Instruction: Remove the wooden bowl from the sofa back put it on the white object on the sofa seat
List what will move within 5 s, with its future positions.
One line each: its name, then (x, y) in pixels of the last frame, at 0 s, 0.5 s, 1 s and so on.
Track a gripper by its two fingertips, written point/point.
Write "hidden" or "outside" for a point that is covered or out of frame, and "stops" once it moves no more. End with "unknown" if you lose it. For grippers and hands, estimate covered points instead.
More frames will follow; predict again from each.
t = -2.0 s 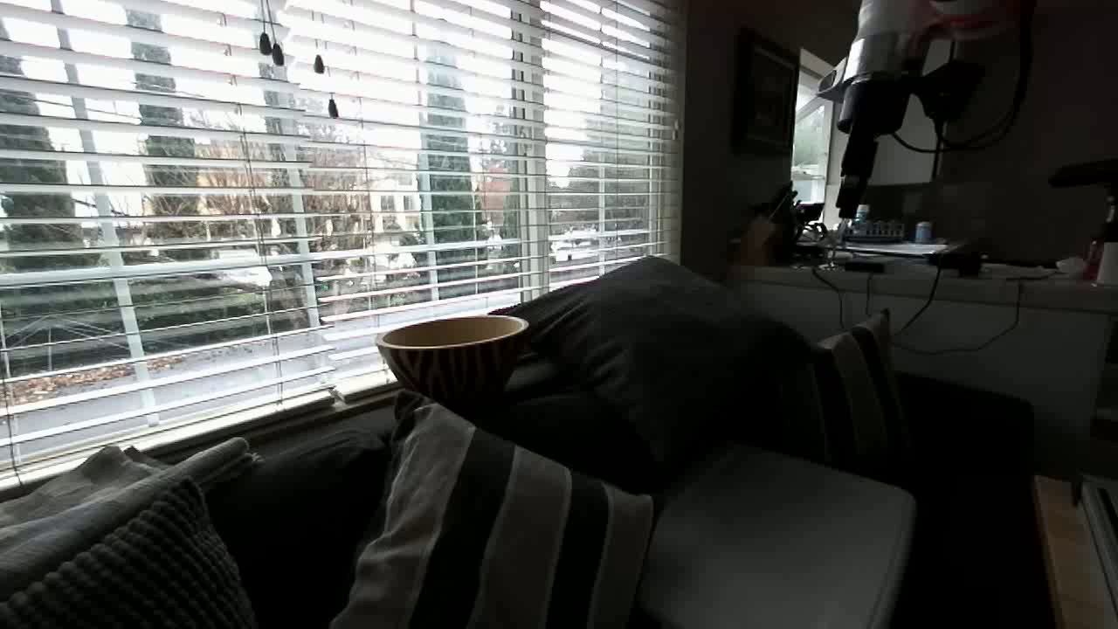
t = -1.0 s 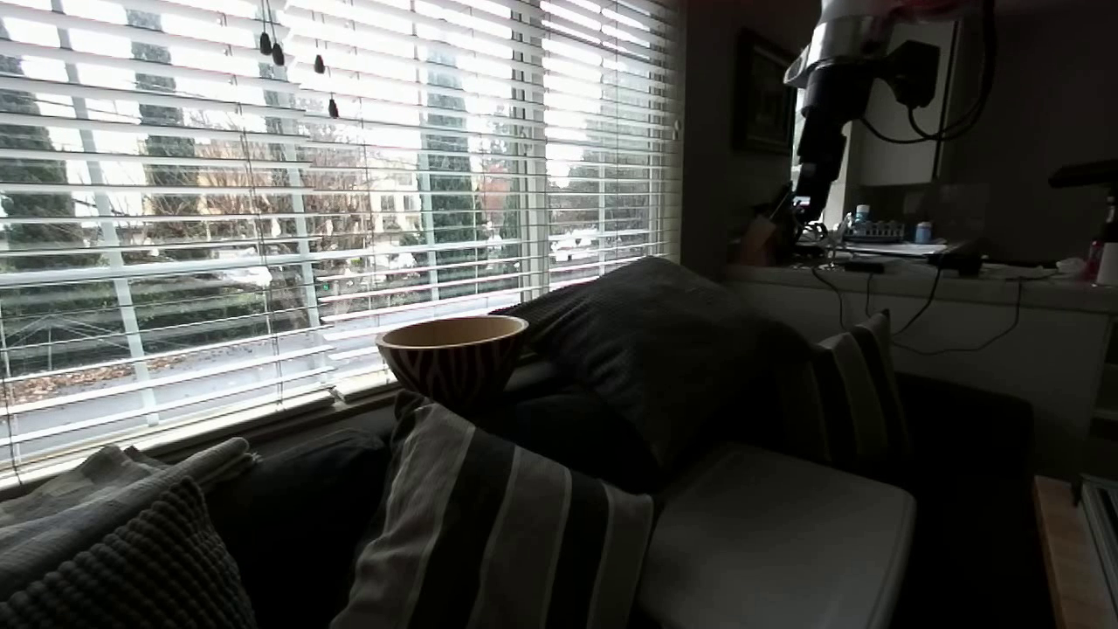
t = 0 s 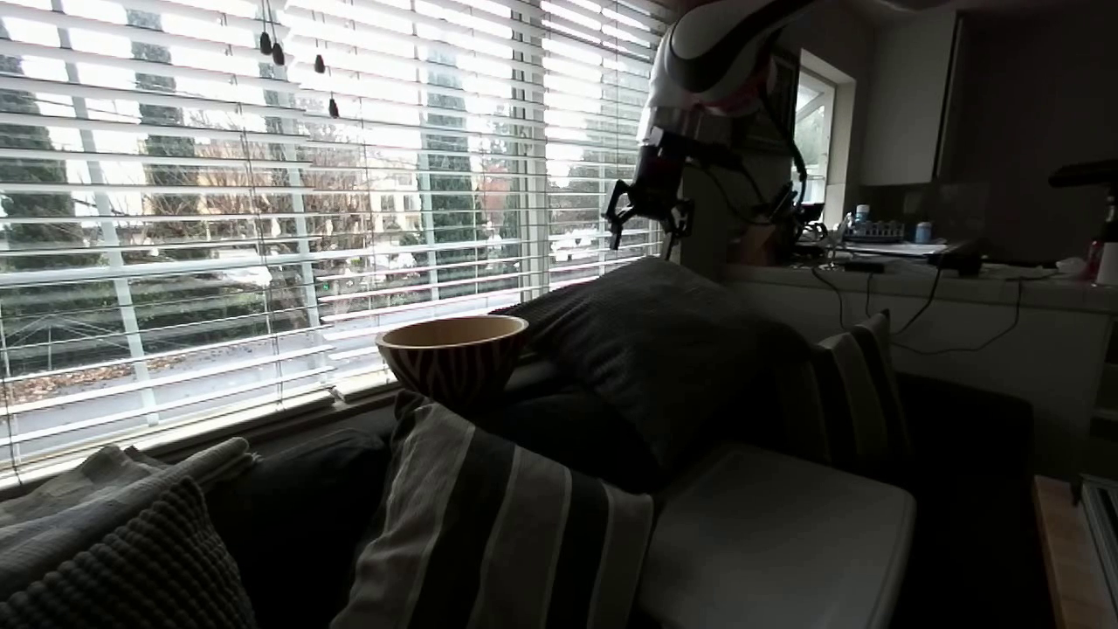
gripper: (664, 260)/(618, 252) (608, 287)/(562, 279) (589, 300)/(543, 294) (589, 298)/(544, 292) (572, 311)/(527, 302) (551, 335)/(509, 322) (538, 350)/(498, 334) (532, 359)/(497, 339) (531, 365)/(499, 346) (524, 364)/(511, 357) (522, 361)/(513, 356)

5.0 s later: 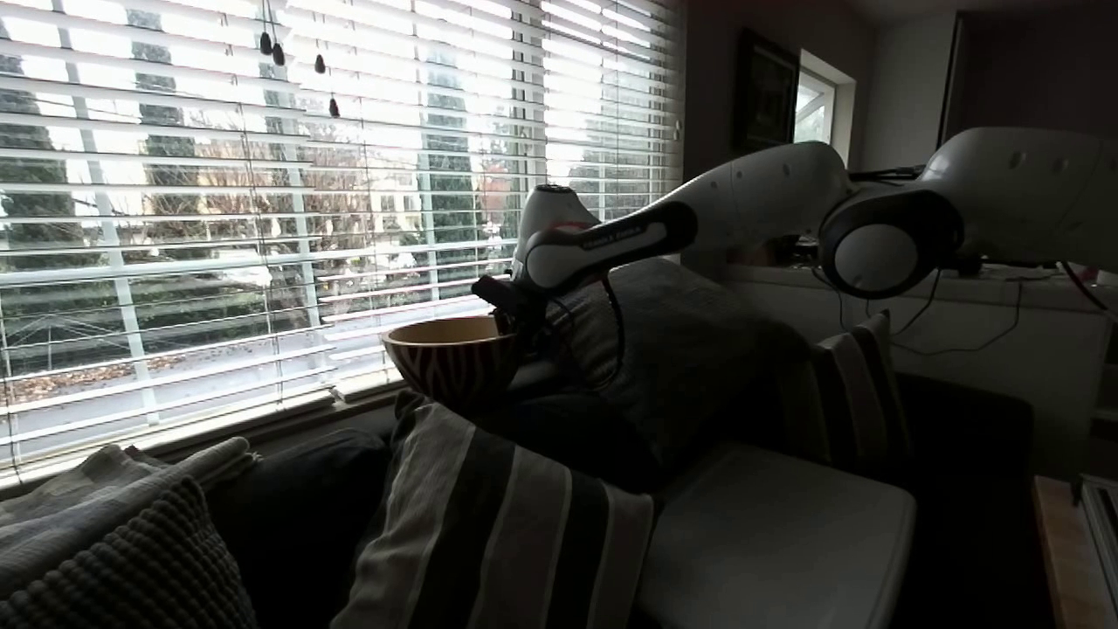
patterned wooden bowl: (454, 358) (442, 358) (440, 361) (446, 367) (455, 367) (489, 370) (576, 390) (644, 389) (665, 396) (722, 428) (767, 453)
gripper: (522, 361)/(513, 356) (515, 361)/(507, 356) (509, 365)/(499, 360) (523, 366)/(513, 362) (531, 366)/(521, 361) (569, 370)/(559, 365) (650, 375)/(640, 372) (713, 362)/(704, 358) (713, 364)/(705, 360) (755, 408)/(749, 406) (799, 422)/(794, 420)

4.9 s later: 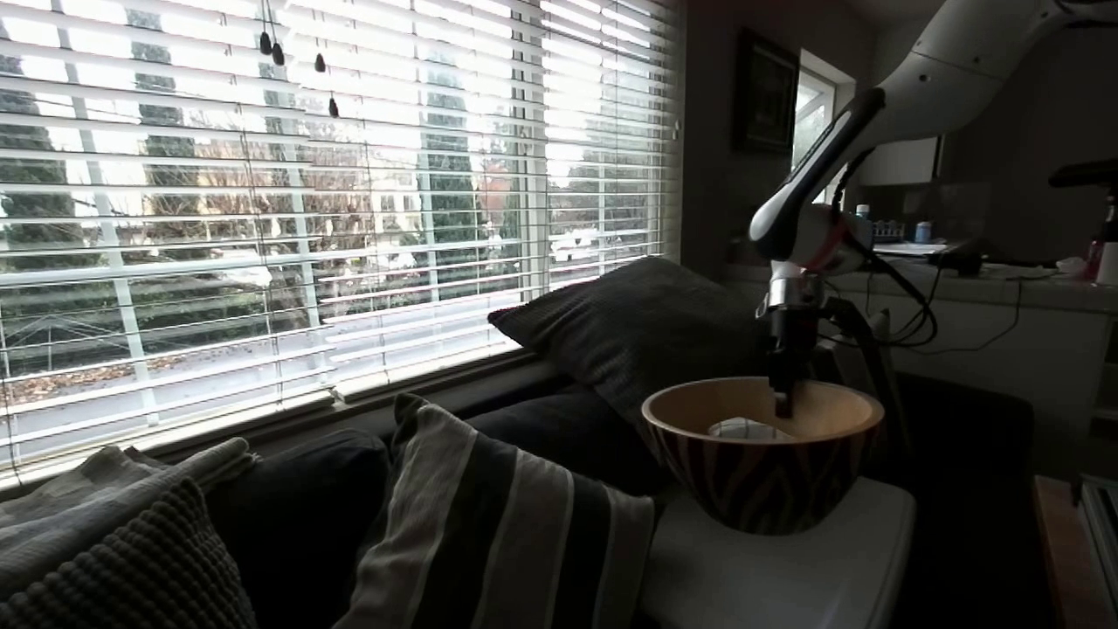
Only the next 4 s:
patterned wooden bowl: (763, 451) (776, 461) (783, 480) (785, 475) (786, 467) (773, 462) stops
gripper: (790, 420)/(785, 418) (810, 432)/(804, 431) (829, 454)/(823, 453) (843, 459)/(834, 456) (851, 458)/(841, 455) (836, 448)/(819, 441) (854, 438)/(819, 418) (929, 391)/(890, 369) (916, 303)/(875, 292)

